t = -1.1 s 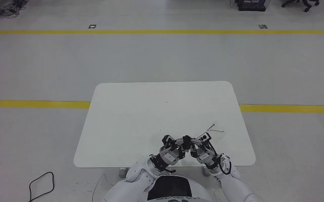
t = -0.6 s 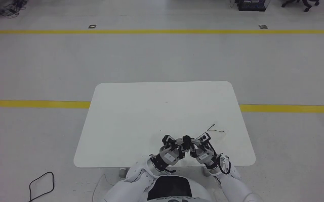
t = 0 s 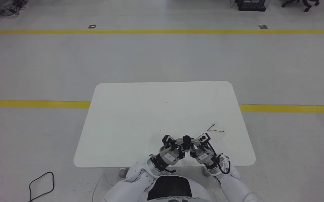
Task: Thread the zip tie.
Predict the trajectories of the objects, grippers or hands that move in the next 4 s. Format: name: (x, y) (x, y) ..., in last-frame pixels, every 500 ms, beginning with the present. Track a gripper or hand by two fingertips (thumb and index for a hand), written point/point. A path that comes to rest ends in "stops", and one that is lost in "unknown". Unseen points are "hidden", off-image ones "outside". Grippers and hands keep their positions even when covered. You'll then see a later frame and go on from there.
thin black zip tie: (193, 145) (193, 145) (193, 145) (193, 145) (192, 145) (190, 143) (185, 139) (178, 138) (171, 136)
robot's left gripper: (190, 138)/(190, 138) (190, 138)/(190, 138) (190, 138)/(190, 138) (190, 138)/(190, 138) (190, 138)/(190, 138) (190, 138)/(190, 138) (177, 128)/(177, 128) (170, 132)/(169, 132) (165, 126)/(165, 126)
robot's right gripper: (188, 138)/(188, 138) (187, 139)/(187, 139) (187, 139)/(187, 139) (187, 139)/(187, 139) (189, 137)/(189, 137) (210, 127)/(194, 135) (230, 121)/(202, 132) stops

